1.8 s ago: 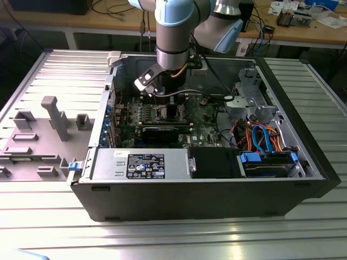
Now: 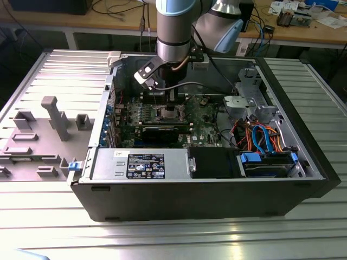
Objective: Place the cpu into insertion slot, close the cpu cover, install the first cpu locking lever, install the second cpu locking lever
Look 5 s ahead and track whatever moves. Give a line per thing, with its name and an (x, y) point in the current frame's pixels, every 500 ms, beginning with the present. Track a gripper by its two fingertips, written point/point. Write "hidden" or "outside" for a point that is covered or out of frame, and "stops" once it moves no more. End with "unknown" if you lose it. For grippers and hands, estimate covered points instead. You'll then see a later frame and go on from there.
gripper: (170, 111)/(170, 108) (170, 109)/(170, 109) (170, 109)/(170, 109) (170, 109)/(170, 109) (170, 109)/(170, 108) (170, 108)/(170, 108) (170, 108)/(170, 108) (170, 107)/(170, 107) (170, 106)/(170, 106) (171, 104)/(171, 104) (171, 99)/(171, 99)

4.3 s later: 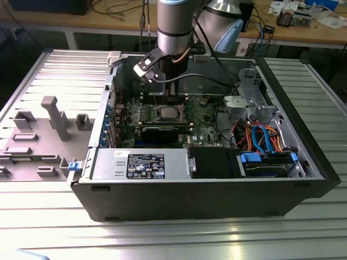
gripper: (171, 105)/(171, 104) (171, 99)/(171, 99) (171, 99)/(171, 99) (171, 99)/(171, 99) (171, 98)/(171, 98) (171, 96)/(171, 96) (171, 95)/(171, 95) (173, 95)/(173, 95) stops

